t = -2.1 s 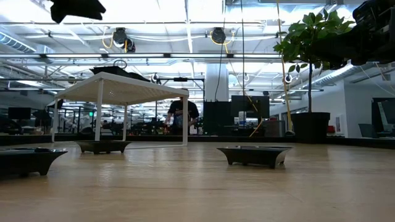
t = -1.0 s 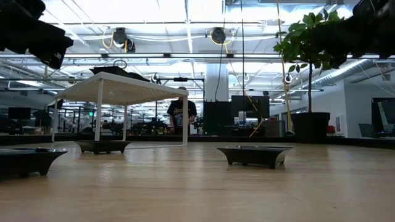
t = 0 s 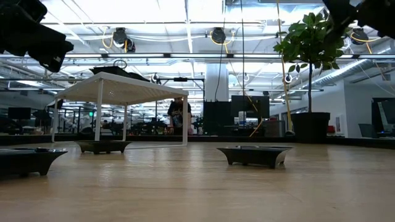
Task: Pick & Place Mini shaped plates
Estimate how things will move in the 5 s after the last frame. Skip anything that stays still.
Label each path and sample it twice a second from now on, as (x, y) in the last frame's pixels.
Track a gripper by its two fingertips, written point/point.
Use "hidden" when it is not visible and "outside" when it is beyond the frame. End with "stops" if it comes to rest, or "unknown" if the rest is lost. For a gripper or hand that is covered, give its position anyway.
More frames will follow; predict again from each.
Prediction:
black mini plate: (254, 156) (254, 156) (254, 156) (254, 156) (255, 156) (257, 156) (248, 139) (184, 63) (149, 17) (124, 32) (112, 49)
robot's right gripper: outside (270, 58)/(266, 73) (248, 119)/(254, 132) (236, 145)/(244, 152) (255, 151)/(258, 156) (262, 157)/(262, 158) (254, 152)/(254, 152) (184, 70)/(184, 70) (157, 23)/(157, 23) (130, 30)/(130, 30) (121, 51)/(121, 51)

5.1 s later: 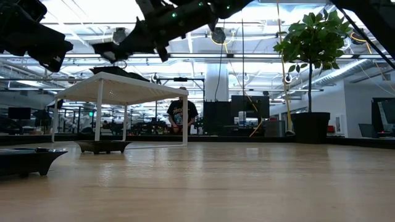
black mini plate: (111, 52) (113, 61) (115, 66) (115, 67) (114, 67) (115, 68) (117, 70) stops
black mini plate: (103, 147) (103, 147) (103, 147) (103, 147) (103, 147) (103, 147) (103, 147) (105, 145) (107, 142) (110, 140) (115, 134)
black mini plate: (109, 72) (115, 73) (118, 74) (118, 75) stops
robot's right gripper: (120, 51)/(120, 51) (122, 50)/(125, 53) (112, 37)/(117, 45) (113, 54)/(117, 60) (119, 70)/(125, 75) (115, 65)/(121, 70) (113, 60)/(118, 65) (114, 69)/(119, 73) (96, 100)/(103, 98) (114, 146)/(117, 139) (129, 161)/(130, 155)

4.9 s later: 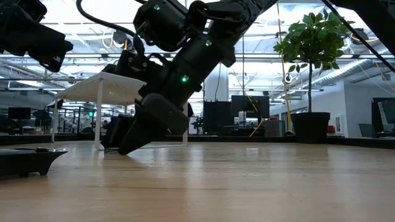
black mini plate: (117, 132) (105, 141) (144, 146) (145, 146) (145, 144) (144, 142) (156, 107) (168, 72) (180, 37) (186, 21) (185, 14)
robot's left gripper: (73, 45)/(63, 36) (73, 45)/(63, 36) (73, 45)/(63, 36) (73, 44)/(63, 36) (73, 45)/(63, 36) (73, 45)/(63, 36) (73, 45)/(63, 36) (73, 45)/(63, 36) (78, 14)/(69, 3) outside (164, 16)/(170, 9)
robot's right gripper: (126, 158)/(127, 151) (107, 138)/(108, 135) (113, 115)/(116, 109) (147, 121)/(159, 121) (163, 143)/(180, 143) (158, 150)/(169, 152) (159, 147)/(159, 147) (157, 109)/(157, 109) (182, 29)/(182, 29) (191, 12)/(191, 12) (189, 2)/(189, 2)

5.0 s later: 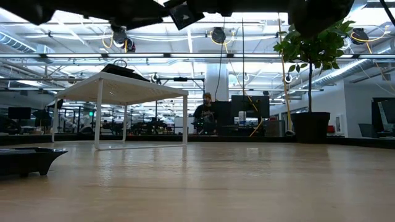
black mini plate: (185, 14) (188, 10) (184, 14) hidden hidden hidden (110, 59) (113, 63) (114, 65) (117, 59) (118, 57)
robot's left gripper: (164, 16)/(170, 9) (176, 11)/(181, 7) (175, 11)/(175, 11) outside outside (99, 19)/(99, 19) (102, 53)/(102, 53) (107, 62)/(107, 62) (109, 65)/(109, 65) (108, 60)/(108, 60) (110, 57)/(110, 57)
robot's right gripper: (189, 2)/(189, 2) outside (189, 0)/(190, 0) (195, 20)/(209, 17) (197, 27)/(211, 23) stops

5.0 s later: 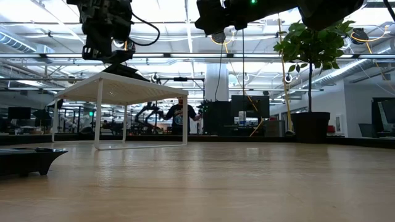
black mini plate: (121, 72) (122, 72) (123, 73) (124, 73) (124, 73) (126, 73) (128, 74) stops
black mini plate: (118, 57) (116, 66) (113, 70) (111, 70) (111, 70) (117, 71) (123, 72) (130, 73) stops
black mini plate: (122, 75) (123, 75) (125, 76) (126, 76) (126, 76) (127, 76) (129, 77) stops
robot's left gripper: (110, 57)/(110, 57) (110, 65)/(110, 64) (114, 66)/(116, 60) (93, 65)/(94, 59) (85, 75)/(87, 74) (102, 75)/(104, 72) (112, 70)/(113, 67) (112, 66)/(113, 63) (59, 55)/(51, 40) outside (0, 175)/outside

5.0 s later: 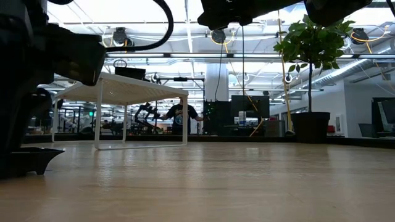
black mini plate: (21, 162) (21, 163) (22, 163) (15, 163) (5, 162) (42, 36) (107, 16) (130, 50) (131, 66) (131, 70) (131, 72)
robot's left gripper: (0, 175)/outside (26, 72)/(26, 71) (6, 136)/outside outside outside (34, 43)/(34, 43) (106, 8)/(106, 8) (127, 49)/(127, 49) (131, 64)/(131, 64) (130, 61)/(131, 58) (125, 10)/(127, 2)

